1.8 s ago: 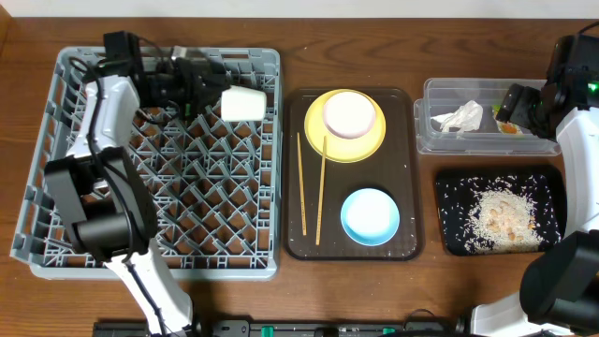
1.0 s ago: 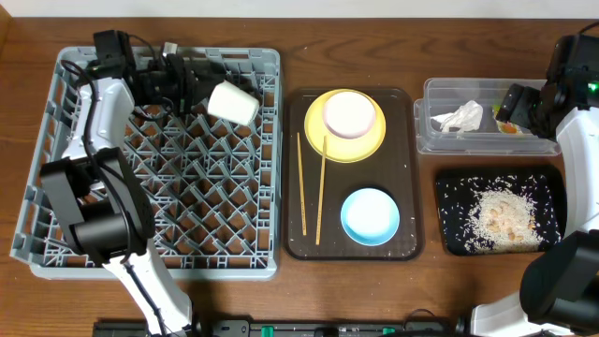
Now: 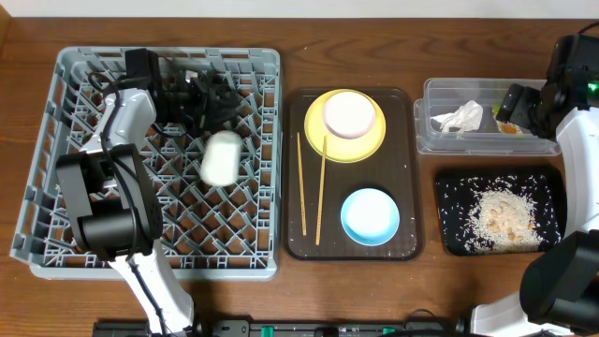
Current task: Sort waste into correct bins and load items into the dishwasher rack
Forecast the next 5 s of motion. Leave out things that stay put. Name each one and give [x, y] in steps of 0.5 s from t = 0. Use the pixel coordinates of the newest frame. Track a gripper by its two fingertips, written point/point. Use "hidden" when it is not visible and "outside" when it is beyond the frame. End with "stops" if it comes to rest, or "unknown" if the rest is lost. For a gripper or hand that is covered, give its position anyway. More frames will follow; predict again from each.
wooden chopstick: [321, 190] [321, 190] [321, 190] [321, 190] [321, 190] [321, 190] [321, 190] [321, 190] [322, 191] [296, 174] [270, 157]
robot's left gripper: [237, 99]/[240, 90] [220, 84]/[228, 71] [261, 71]/[280, 69] [277, 100]/[292, 101] [298, 109]/[318, 113] [320, 151]/[338, 158] [330, 160]/[346, 166] [328, 171]/[341, 176] [336, 176]/[340, 178] [336, 144]/[338, 145] [272, 119]/[274, 120]

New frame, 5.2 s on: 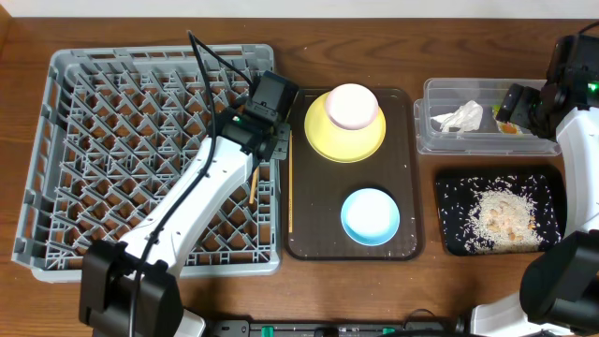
wooden chopstick: [259, 150] [259, 155] [258, 161] stops
robot's left gripper: [271, 124]/[272, 125] [262, 124]/[287, 128] [287, 120]/[298, 121] [307, 148]/[316, 148] [302, 158]/[311, 158] [298, 160]/[309, 160] [311, 169]/[322, 171] [301, 171]/[311, 173] [304, 171]/[315, 173] [305, 169]/[315, 172] [305, 174]/[316, 177]

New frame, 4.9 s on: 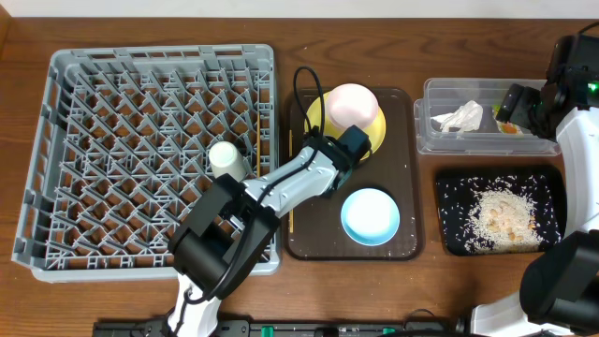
wooden chopstick: [291, 182] [291, 182] [291, 182] [294, 182] [296, 182] [292, 182] [292, 182] [294, 182] [301, 181] [309, 181] [314, 181]
robot's left gripper: [305, 173]/[315, 176] [315, 173]/[325, 177] [319, 166]/[320, 167] [302, 174]/[303, 174] [302, 183]/[303, 183] [308, 163]/[311, 164] [299, 139]/[301, 140] [304, 164]/[305, 164] [300, 176]/[301, 176] [309, 141]/[321, 142] [319, 154]/[332, 154]

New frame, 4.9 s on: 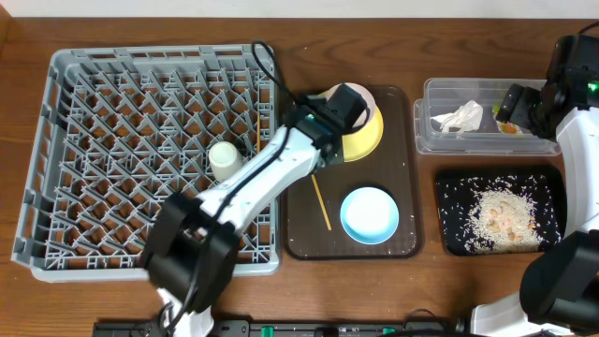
wooden chopstick: [314, 181] [314, 181] [313, 181] [300, 174] [278, 162] [256, 150] [258, 152] [267, 158] stops
robot's left gripper: [319, 144]/[332, 143] [319, 162]/[332, 161] [318, 175]/[330, 174] [312, 172]/[313, 172] [246, 97]/[248, 96] [254, 126]/[255, 126] [259, 129]/[265, 129] [270, 122]/[284, 122] [338, 147]/[349, 152] [359, 182]/[369, 188] [357, 189]/[359, 190]

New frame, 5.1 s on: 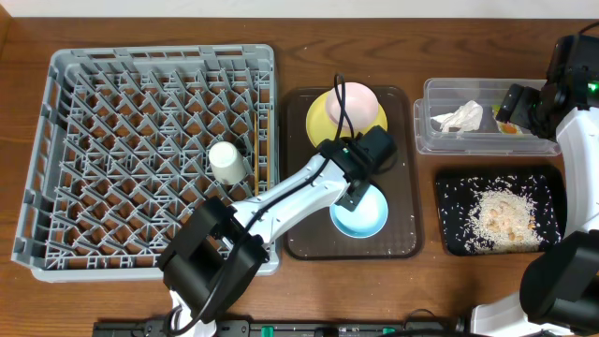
light blue bowl: [358, 210] [358, 210] [358, 210] [358, 210] [358, 210] [355, 208] [338, 196] [320, 181] [314, 179] [314, 179] [303, 146]
robot's left gripper: [350, 184]/[350, 184] [340, 143]/[348, 147] [374, 177]/[388, 191] [389, 199]/[398, 216] [392, 209]/[393, 210] [361, 207]/[362, 207] [310, 166]/[316, 169] [353, 153]/[369, 163] [352, 171]/[367, 181] [349, 179]/[359, 185] [352, 182]/[353, 182]

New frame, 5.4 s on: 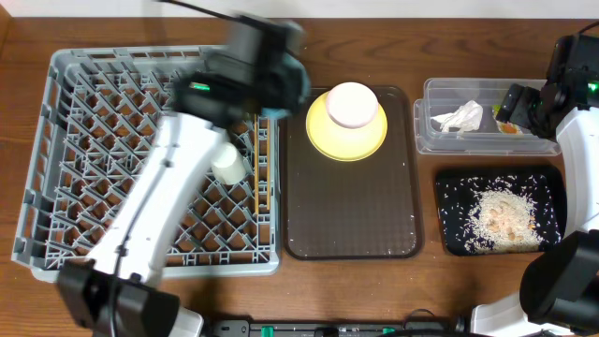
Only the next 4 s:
light blue bowl: [277, 86] [254, 33] [265, 67] [244, 68] [243, 67] [245, 67] [244, 58] [247, 51] [258, 62]
robot's left gripper: [311, 70]/[312, 70] [251, 18]/[251, 17] [256, 44]/[255, 44] [232, 49]/[232, 48] [231, 48]/[230, 46] [236, 48]/[236, 46] [234, 40]/[234, 40] [236, 29]/[236, 28] [259, 45]/[259, 44]

